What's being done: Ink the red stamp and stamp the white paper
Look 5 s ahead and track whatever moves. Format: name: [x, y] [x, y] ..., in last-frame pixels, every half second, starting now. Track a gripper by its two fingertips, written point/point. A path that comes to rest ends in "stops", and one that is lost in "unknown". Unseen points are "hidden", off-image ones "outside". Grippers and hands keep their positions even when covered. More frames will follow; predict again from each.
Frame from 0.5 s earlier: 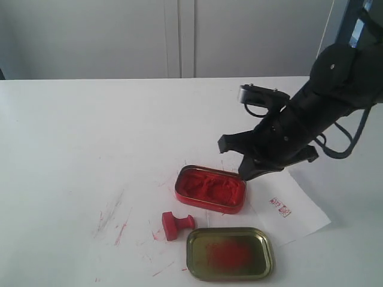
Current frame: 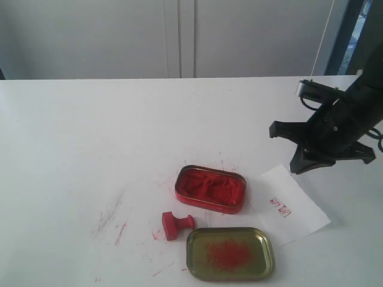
robot's right gripper: [288, 173]/[288, 173] [332, 182]/[332, 182] [356, 195]/[356, 195] outside outside outside outside outside outside outside outside

